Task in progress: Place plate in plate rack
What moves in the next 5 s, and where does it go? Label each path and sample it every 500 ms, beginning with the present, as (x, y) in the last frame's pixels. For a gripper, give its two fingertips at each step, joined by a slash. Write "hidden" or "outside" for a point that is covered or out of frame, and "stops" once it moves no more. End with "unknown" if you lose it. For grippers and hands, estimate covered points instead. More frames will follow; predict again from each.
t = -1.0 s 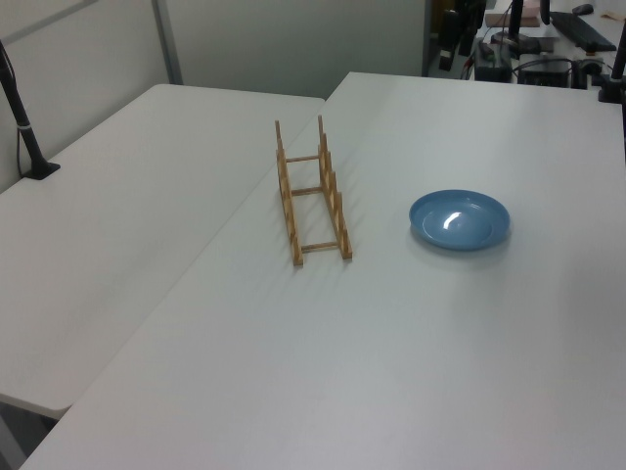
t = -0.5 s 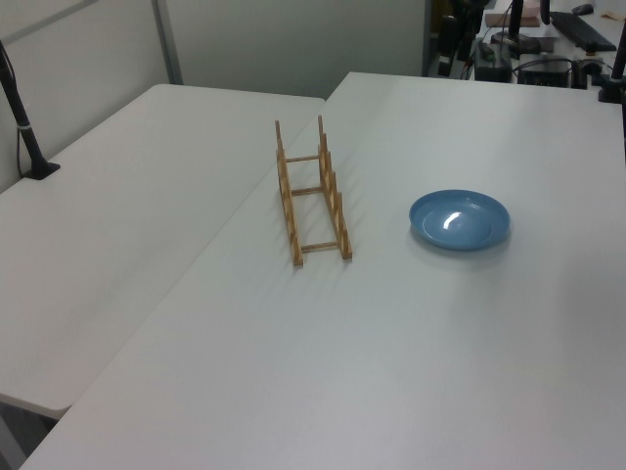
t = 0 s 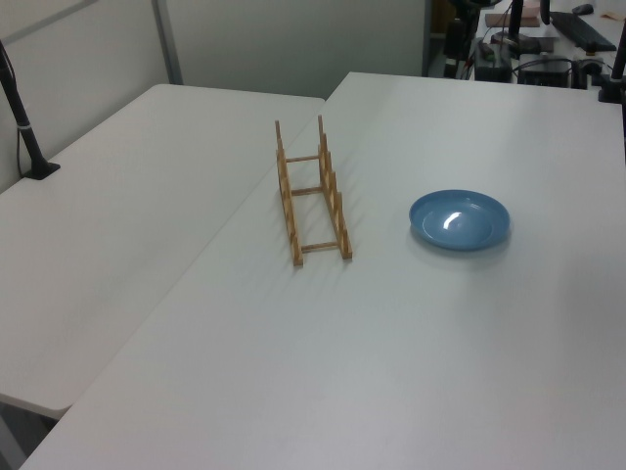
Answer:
blue plate: (460, 220) (460, 220) (460, 220) (457, 220) (441, 216) (442, 204) (437, 128) (395, 78) (344, 83) (317, 92) (301, 103)
gripper: (462, 61)/(450, 77) (466, 103)/(467, 125) (456, 152)/(456, 174) (449, 174)/(447, 196) (445, 189)/(444, 192) (443, 179)/(443, 181) (450, 97)/(450, 98) (410, 36)/(410, 38) (374, 42)/(372, 44) (354, 59)/(353, 60) (341, 73)/(339, 74)

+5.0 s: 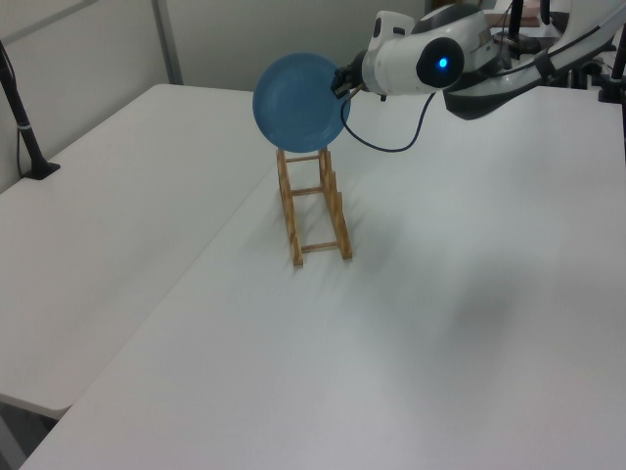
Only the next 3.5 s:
blue plate: (301, 103) (302, 114) (305, 133) (304, 140) stops
gripper: (341, 73)/(339, 74) (340, 82)/(338, 84) (339, 94)/(335, 97) (347, 84)/(325, 102) (365, 60)/(327, 75) (430, 60)/(390, 75) (476, 56)/(446, 71) (475, 45)/(462, 63)

